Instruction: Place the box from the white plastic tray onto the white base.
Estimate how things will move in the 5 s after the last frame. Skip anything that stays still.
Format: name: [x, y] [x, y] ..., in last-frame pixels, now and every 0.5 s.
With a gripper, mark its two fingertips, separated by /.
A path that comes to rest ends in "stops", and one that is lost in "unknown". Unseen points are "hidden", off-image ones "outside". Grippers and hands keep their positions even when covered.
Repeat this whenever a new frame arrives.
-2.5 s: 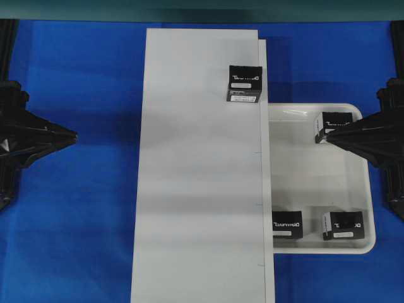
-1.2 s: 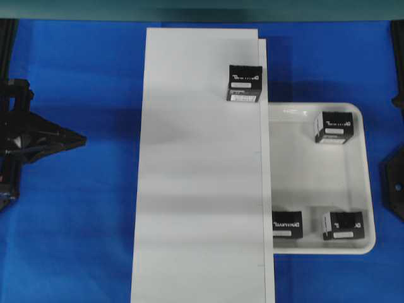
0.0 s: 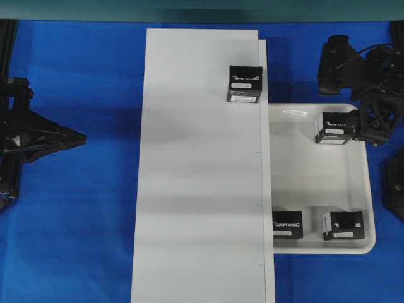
black Dynamixel box: [334, 128] [334, 128] [334, 128] [334, 128] [334, 128] [334, 130] [352, 119] [372, 105] [339, 112] [290, 114] [261, 119]
robot's right gripper: [347, 129]/[352, 98] [338, 135]/[340, 94] [338, 144]/[338, 104] [334, 145]/[334, 107] [334, 146]/[334, 109] [334, 145]/[334, 123] [349, 133]/[353, 109] [380, 119]/[387, 93] [342, 127]/[347, 100] [289, 126]/[291, 98] [259, 132]/[259, 105]

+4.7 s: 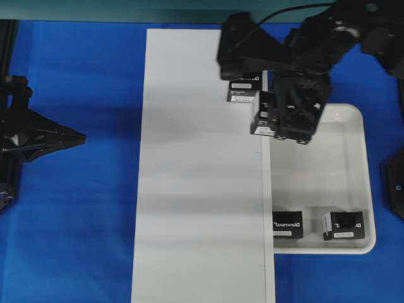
black Dynamixel box: [272, 115] [254, 122] [249, 128] [247, 133] stops
robot's right gripper: [274, 130]/[275, 102] [254, 135]/[254, 109] [245, 142]/[244, 117] [246, 147]/[246, 122] [246, 148]/[245, 124] [246, 149]/[246, 125] [246, 149]/[246, 125] [246, 156]/[244, 115] [242, 144]/[244, 100] [236, 126]/[244, 78] [263, 141]/[267, 90]

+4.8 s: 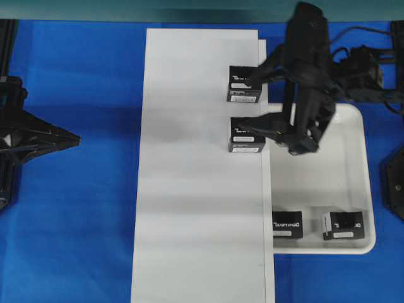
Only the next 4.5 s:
robot's left gripper: [74, 143]/[74, 144] [74, 144]/[74, 144] [73, 145]/[73, 145] [72, 146]/[72, 146] [72, 147]/[72, 147] [73, 148]/[73, 148] [71, 152]/[71, 152] [69, 153]/[69, 153] [66, 148]/[66, 148] [63, 156]/[63, 156]
robot's right gripper: [242, 129]/[249, 79] [299, 153]/[299, 99] [355, 156]/[353, 100] [367, 160]/[363, 105] [366, 159]/[363, 104] [365, 160]/[362, 105] [364, 161]/[361, 106] [372, 161]/[369, 106] [369, 164]/[366, 111] [368, 175]/[361, 120]

